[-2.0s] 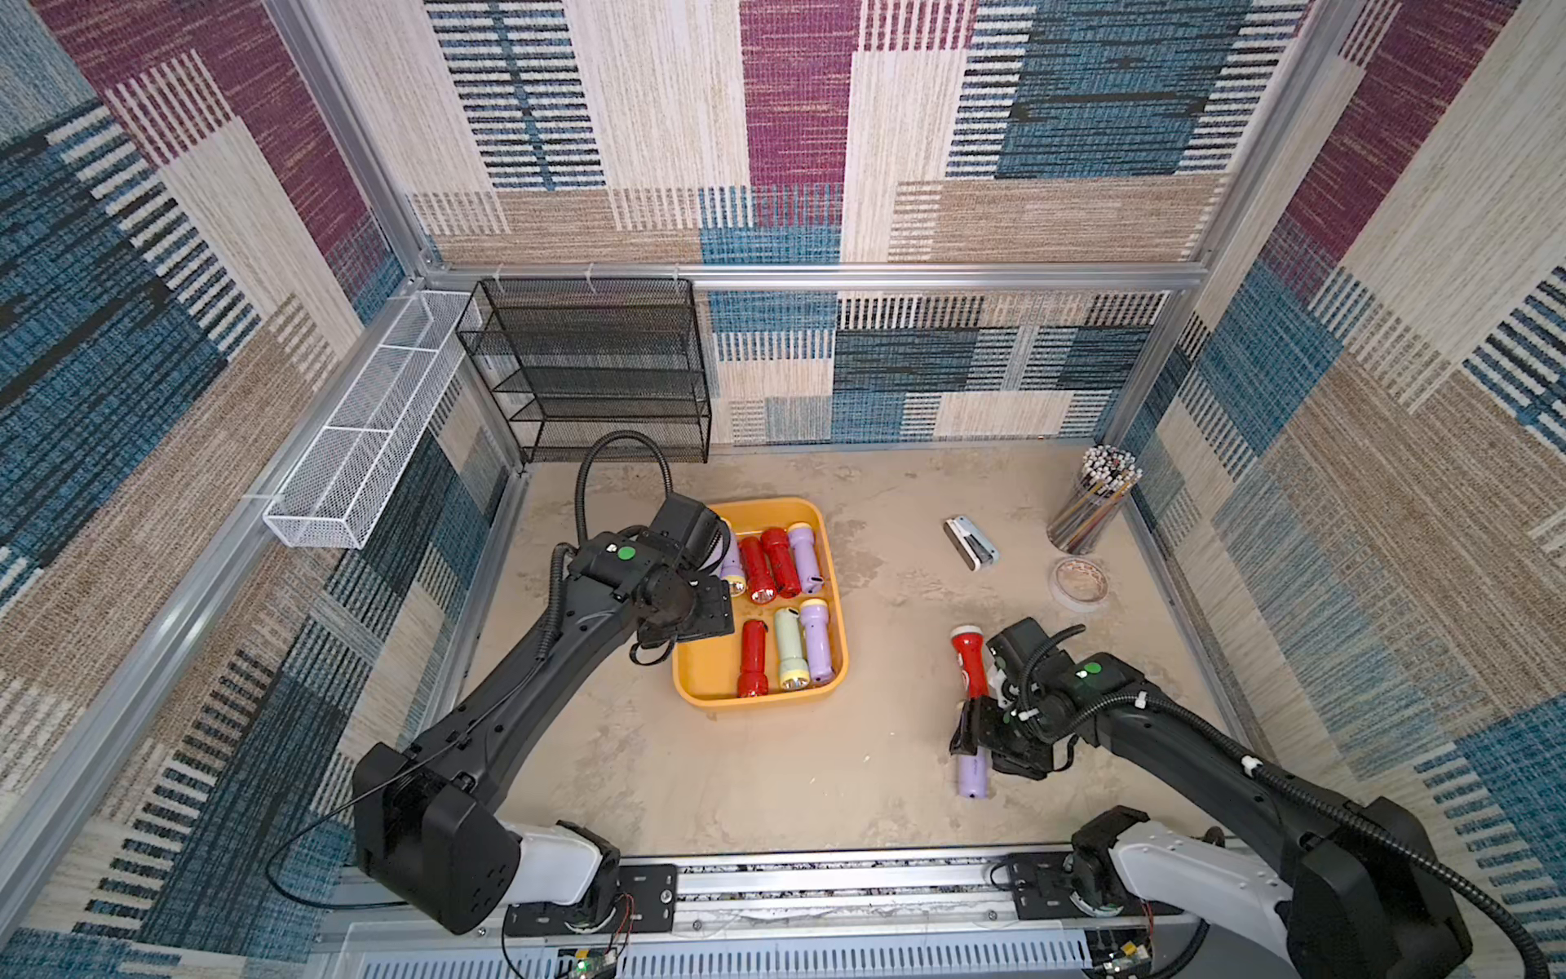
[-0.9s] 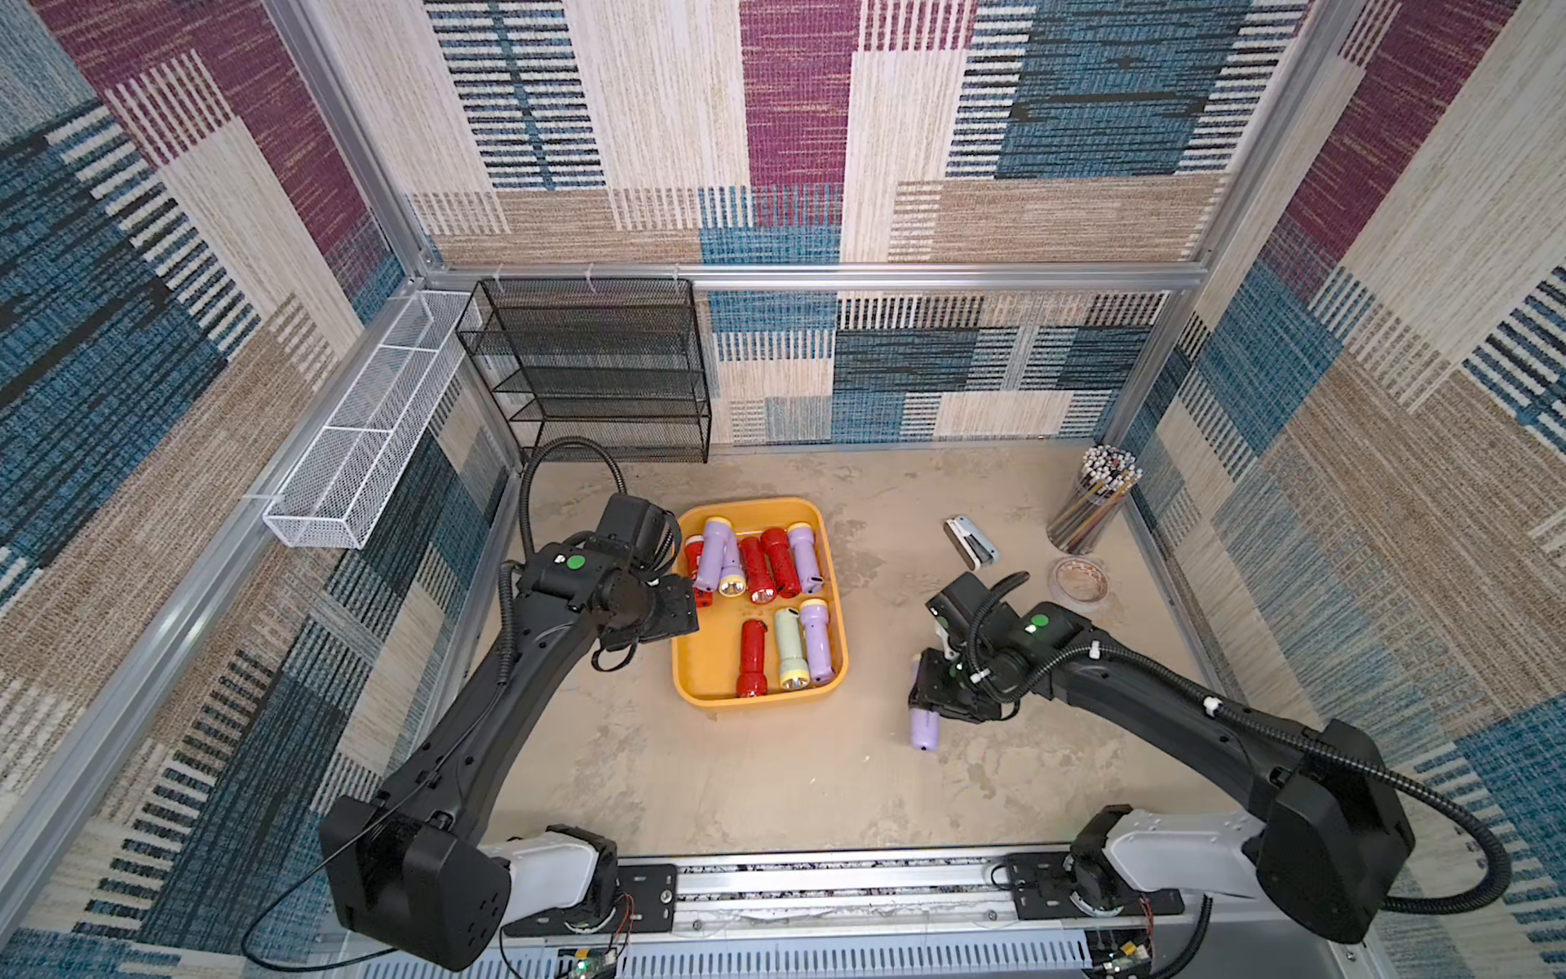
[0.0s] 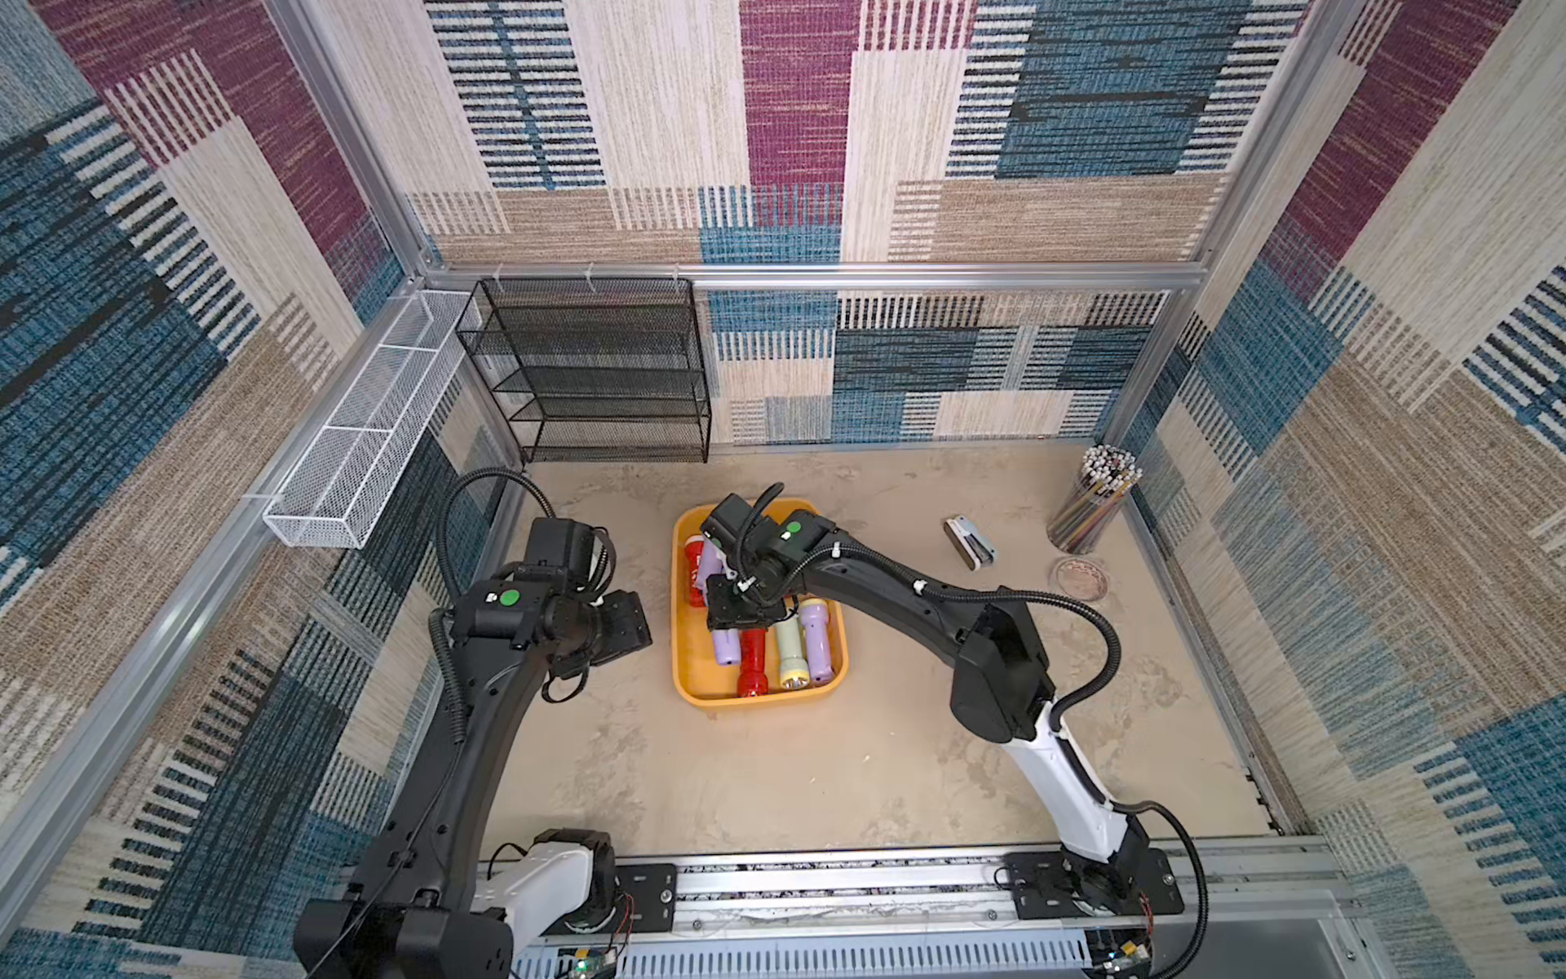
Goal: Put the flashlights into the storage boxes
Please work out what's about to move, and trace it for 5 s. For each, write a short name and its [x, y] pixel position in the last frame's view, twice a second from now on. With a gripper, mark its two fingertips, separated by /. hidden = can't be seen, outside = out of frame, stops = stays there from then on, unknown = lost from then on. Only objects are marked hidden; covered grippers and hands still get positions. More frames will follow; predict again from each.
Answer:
purple flashlight: [724, 619] [727, 651] stops
red flashlight with white rim: hidden hidden hidden [971, 663] [971, 663] [971, 663] [969, 663] [967, 661] [891, 608] [769, 617] [713, 642]
robot's left gripper: [600, 651]/[647, 631] [598, 662]/[644, 642] [601, 660]/[646, 640] [604, 645]/[651, 623] [665, 639]/[711, 620] [736, 632]/[783, 620] [732, 634]/[779, 623] [704, 647]/[752, 637] [634, 657]/[683, 638] [619, 672]/[668, 651] [607, 698]/[657, 676]
robot's right gripper: [710, 624]/[734, 623] [710, 653]/[735, 651] [713, 644]/[749, 640] [817, 624]/[860, 622] [944, 685]/[989, 695] [954, 663]/[996, 676] [950, 657]/[983, 665] [956, 669]/[976, 673] [884, 613]/[903, 616] [742, 611]/[762, 610] [697, 665]/[717, 662]

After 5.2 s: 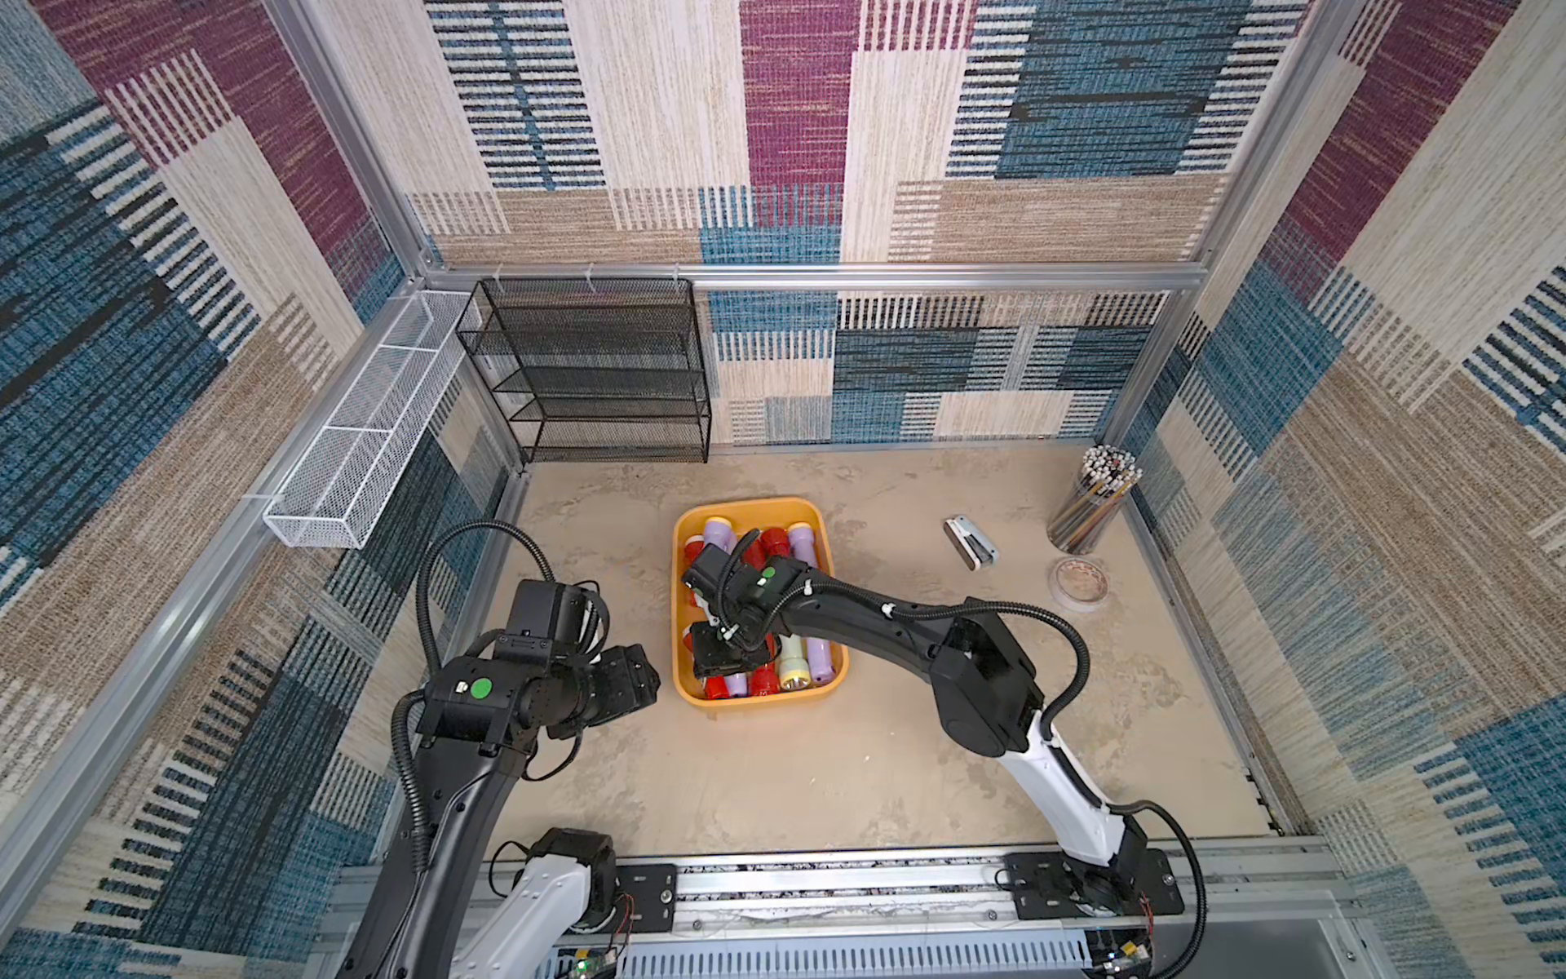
robot's left gripper: [606, 701]/[657, 680] [600, 700]/[661, 675] [557, 657]/[630, 631] [558, 618]/[629, 602] [562, 613]/[628, 600] [580, 608]/[641, 595] [588, 612]/[650, 601] [581, 592]/[645, 587] stops
robot's right gripper: [695, 673]/[716, 671] [676, 640]/[731, 634] [877, 601]/[943, 601] [929, 590]/[996, 591] [960, 589]/[1028, 585] [1012, 571]/[1078, 579] stops

